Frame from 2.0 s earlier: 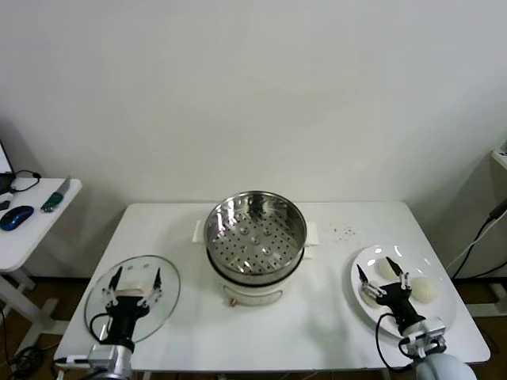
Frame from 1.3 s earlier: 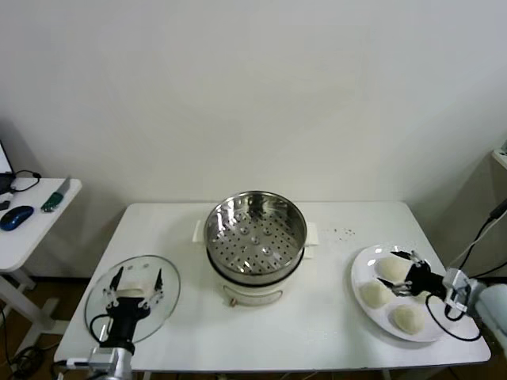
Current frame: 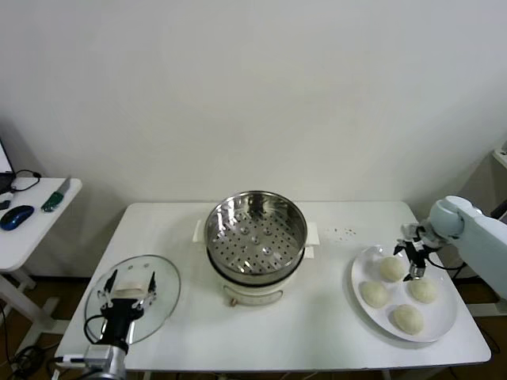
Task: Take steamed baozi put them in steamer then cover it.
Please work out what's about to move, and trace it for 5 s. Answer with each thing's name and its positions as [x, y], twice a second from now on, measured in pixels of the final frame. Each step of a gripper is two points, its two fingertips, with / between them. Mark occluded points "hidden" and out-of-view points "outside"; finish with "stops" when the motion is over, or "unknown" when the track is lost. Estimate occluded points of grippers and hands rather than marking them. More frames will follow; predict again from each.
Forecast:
white baozi: [391, 269] [389, 269] [388, 258] [349, 228] [300, 194] [267, 201] [255, 214] stops
robot's left gripper: [115, 269]/[152, 271] [114, 270]/[151, 271] [114, 271]/[150, 273] [115, 273]/[152, 276] [115, 276]/[152, 278] [109, 278]/[146, 280] [107, 280]/[145, 282] [108, 280]/[145, 282] [113, 278]/[150, 281] stops
robot's right gripper: [395, 256]/[404, 282] [390, 259]/[398, 281] [386, 250]/[395, 270] [345, 197]/[362, 214] [283, 185]/[306, 193] [251, 203]/[274, 204] [245, 218]/[269, 217] [246, 211]/[274, 211] [277, 187]/[303, 202] [348, 217]/[361, 244] [373, 264]/[382, 293]

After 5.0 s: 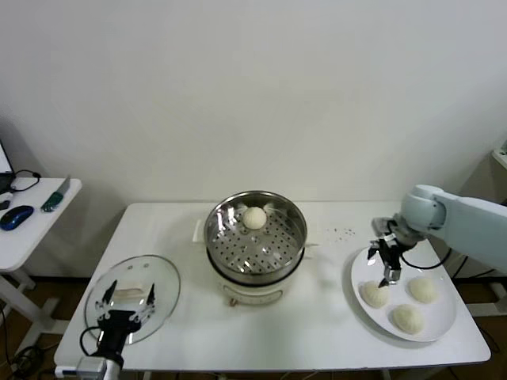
white baozi: [375, 294] [374, 293] [373, 290] [356, 246] [304, 203] [255, 210] [234, 232] [230, 242] stops
robot's left gripper: [115, 279]/[152, 282] [114, 284]/[151, 286] [114, 285]/[150, 287] [119, 284]/[156, 287] [132, 282]/[168, 286] [136, 280]/[172, 286] [130, 283]/[167, 288] [130, 283]/[166, 288] [130, 280]/[167, 285] [127, 275]/[164, 278] [122, 277]/[159, 280]
robot's right gripper: [373, 264]/[382, 293] [374, 281]/[383, 309] [375, 284]/[381, 305] [359, 233]/[364, 253] [296, 185]/[299, 204] [250, 204]/[252, 223] [232, 227]/[235, 246] [233, 230]/[238, 253] [251, 217]/[257, 242] [320, 221]/[331, 249] [374, 270]/[387, 301]

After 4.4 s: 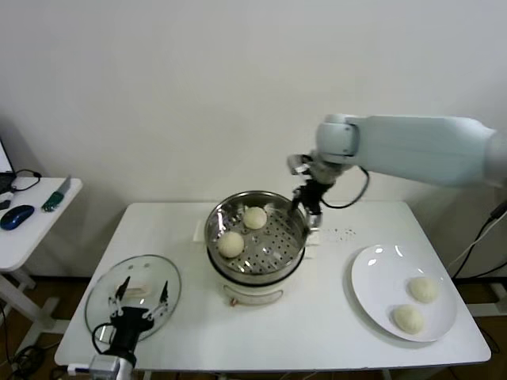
white baozi: [408, 319] [408, 319] [408, 319] [408, 319] [408, 317] [390, 279] [337, 248] [276, 220] [267, 251] [263, 260] [262, 262]
robot's right gripper: [305, 215]/[315, 242] [367, 260]/[379, 290] [398, 296]/[411, 328] [406, 303]/[420, 335] [406, 306]/[418, 333] [386, 270]/[400, 293] [320, 210]/[344, 224] [264, 222]/[290, 225] [255, 254]/[281, 253] [252, 262]/[283, 259] [260, 228]/[291, 232]

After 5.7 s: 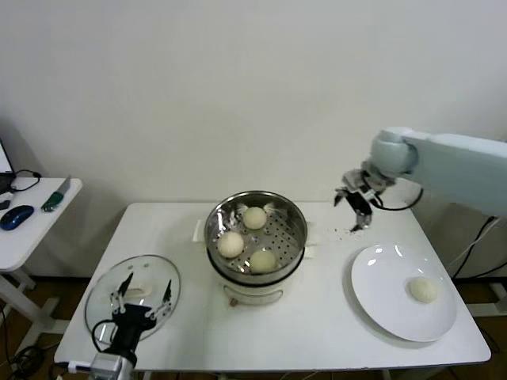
white baozi: [423, 290] [423, 290] [423, 290] [423, 290] [422, 289] [402, 254] [334, 196] [284, 206] [283, 215] [282, 224] [281, 232]
robot's left gripper: [132, 272]/[169, 278] [134, 271]/[171, 278] [133, 275]/[170, 281] [133, 278]/[170, 284] [133, 278]/[170, 284] [139, 278]/[175, 286] [155, 279]/[191, 289] [156, 280]/[191, 290] [153, 279]/[188, 289] [151, 278]/[187, 288] [149, 277]/[185, 287]
robot's right gripper: [343, 210]/[358, 237] [396, 254]/[408, 283] [421, 274]/[432, 303] [424, 277]/[435, 305] [423, 280]/[431, 303] [399, 244]/[405, 265] [332, 188]/[336, 208] [287, 199]/[291, 219] [285, 218]/[290, 237] [283, 220]/[289, 244] [282, 203]/[288, 228]

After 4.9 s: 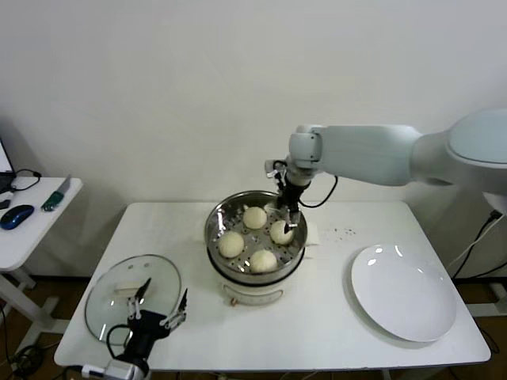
glass lid with white handle: [132, 299] [132, 299] [132, 299] [132, 299] [132, 299] [132, 299] [132, 299] [132, 299] [129, 295] [125, 289] [120, 283]
robot's left gripper: [149, 278]/[185, 287] [146, 271]/[182, 279] [138, 261]/[175, 270] [126, 258]/[163, 270] [128, 258]/[147, 280] [134, 268]/[137, 291] [126, 268]/[128, 290] [126, 261]/[129, 282] [127, 260]/[131, 277] [131, 265]/[132, 268] [123, 253]/[123, 255]
robot's right gripper: [283, 208]/[288, 232] [282, 180]/[282, 208] [304, 175]/[290, 201] [330, 186]/[308, 206] [363, 216]/[335, 227] [379, 242]/[350, 249] [377, 248]/[348, 255] [375, 249]/[345, 255] [370, 251]/[341, 258] [369, 250]/[340, 257] [370, 246]/[341, 254]

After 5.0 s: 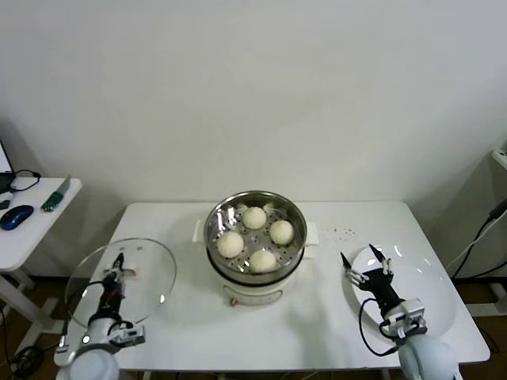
glass lid with white handle: [120, 283] [110, 256] [158, 231] [225, 222] [259, 226] [257, 230] stops
robot's left gripper: [123, 253]/[123, 255] [106, 224]/[107, 226] [150, 200]/[151, 202] [220, 189]/[220, 191] [255, 191]/[256, 194] [257, 196]/[257, 199] [256, 199]/[256, 201] [255, 201]/[255, 203] [255, 192]/[256, 207] [239, 194]/[245, 218] [176, 184]/[199, 206]
robot's right gripper: [370, 246]/[341, 254] [374, 239]/[346, 248] [375, 231]/[348, 238] [383, 229]/[355, 237] [389, 231]/[360, 238] [386, 230]/[357, 237] stops

